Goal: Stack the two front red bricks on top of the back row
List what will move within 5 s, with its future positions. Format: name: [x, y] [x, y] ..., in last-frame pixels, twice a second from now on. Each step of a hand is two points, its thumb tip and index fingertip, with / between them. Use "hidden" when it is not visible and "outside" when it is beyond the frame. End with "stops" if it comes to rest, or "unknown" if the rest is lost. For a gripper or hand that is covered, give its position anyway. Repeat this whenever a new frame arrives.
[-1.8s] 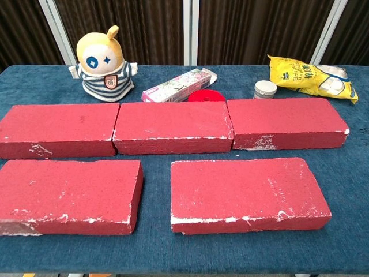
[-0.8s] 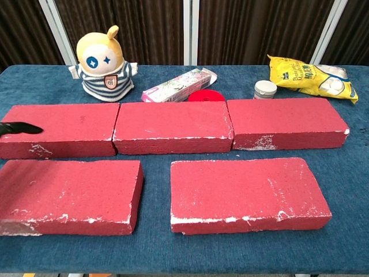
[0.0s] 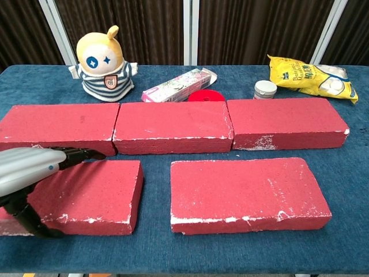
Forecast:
red brick with a grey chipped corner: [63, 197] [65, 196] [62, 192] [62, 159] [75, 115] [103, 110] [104, 110] stops
left robot hand: [63, 234]/[105, 157] [71, 228]/[107, 154] [69, 225]/[105, 149] [69, 190]/[102, 115] [85, 140]/[110, 76] [116, 128]/[135, 78] [118, 129]/[138, 78] [118, 133]/[139, 82] stops

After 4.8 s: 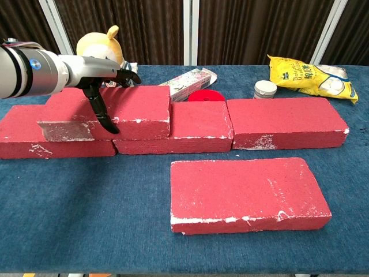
left robot hand: [119, 132]/[140, 83] [117, 130]/[140, 81] [118, 132]/[139, 83] [115, 134]/[141, 86] [116, 133]/[142, 84] [119, 125]/[143, 73] [116, 119]/[142, 65] outside outside outside outside
right robot hand: outside outside outside outside outside outside outside outside [342, 219]/[278, 144] [286, 226]/[232, 155] [277, 232]/[227, 157]

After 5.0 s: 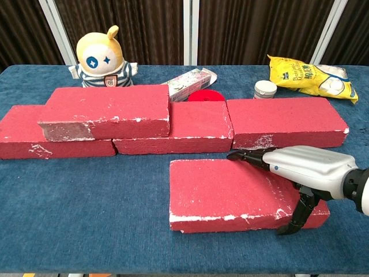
red brick with a white worn edge: [245, 195] [243, 191] [246, 188] [264, 154] [287, 106] [272, 91] [247, 106] [241, 109] [237, 108] [234, 107] [232, 108]
right robot hand: [277, 232]/[227, 157] [270, 222]/[228, 149] [271, 218]/[230, 145] [290, 186]/[247, 107] [311, 131]/[267, 64] [294, 112]/[256, 56] [269, 124]/[232, 72] [261, 126]/[226, 73] [257, 126]/[223, 73] [254, 126]/[220, 73] [251, 126]/[217, 73]

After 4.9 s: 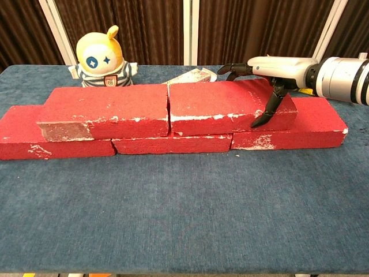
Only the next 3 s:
right robot hand: [251, 126]/[217, 73] [248, 127]/[215, 74] [247, 128]/[215, 75] [247, 129]/[214, 76] [248, 128]/[214, 74] [292, 101]/[253, 33] outside

